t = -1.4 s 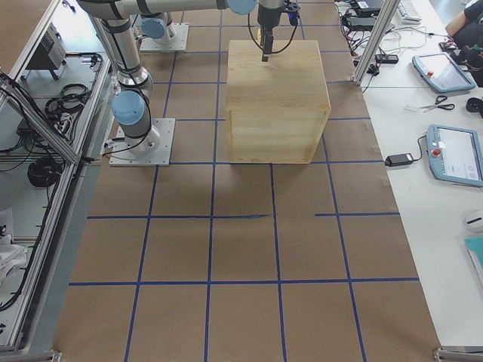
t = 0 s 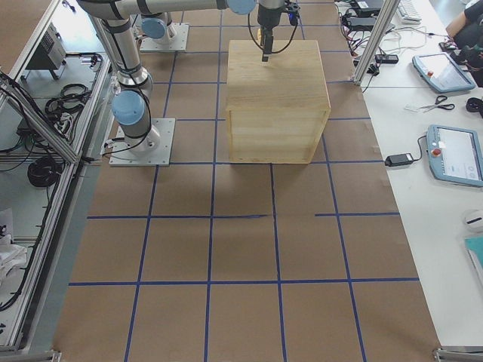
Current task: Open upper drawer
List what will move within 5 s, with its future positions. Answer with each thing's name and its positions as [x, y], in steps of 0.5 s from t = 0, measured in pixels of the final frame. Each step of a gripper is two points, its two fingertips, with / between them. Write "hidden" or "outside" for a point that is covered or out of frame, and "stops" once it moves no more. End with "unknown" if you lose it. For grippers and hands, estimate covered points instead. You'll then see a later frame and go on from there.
robot's left gripper: outside outside/[261, 1] [265, 1]/[265, 9] [270, 16]/[270, 22] [275, 27]/[275, 33] [277, 39]/[277, 45] [276, 46]/[276, 51] [274, 50]/[274, 55] stops

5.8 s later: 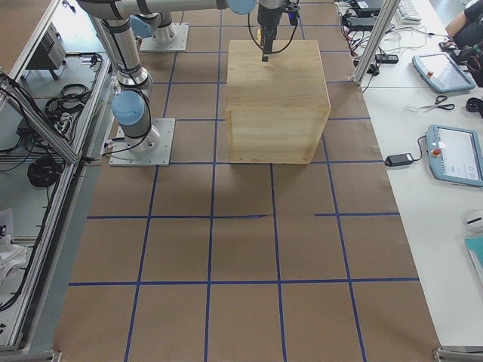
robot's left gripper: [274, 44]/[273, 51] [275, 41]/[273, 49] [277, 36]/[277, 44] [278, 33]/[277, 41] [277, 28]/[277, 36] [276, 30]/[276, 37] [276, 33]/[276, 40] [277, 33]/[276, 40] [278, 31]/[277, 38] [279, 29]/[278, 37] [281, 27]/[279, 34]

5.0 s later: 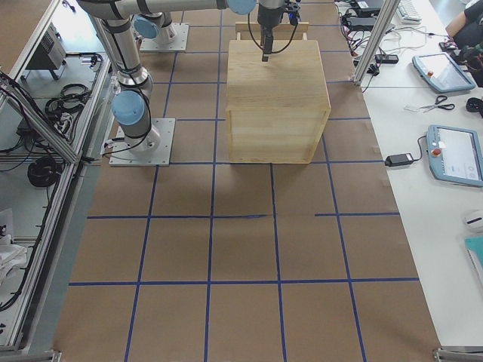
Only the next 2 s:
robot's left gripper: [281, 27]/[279, 34] [282, 23]/[280, 32] [282, 21]/[280, 29] [276, 5]/[274, 14] outside

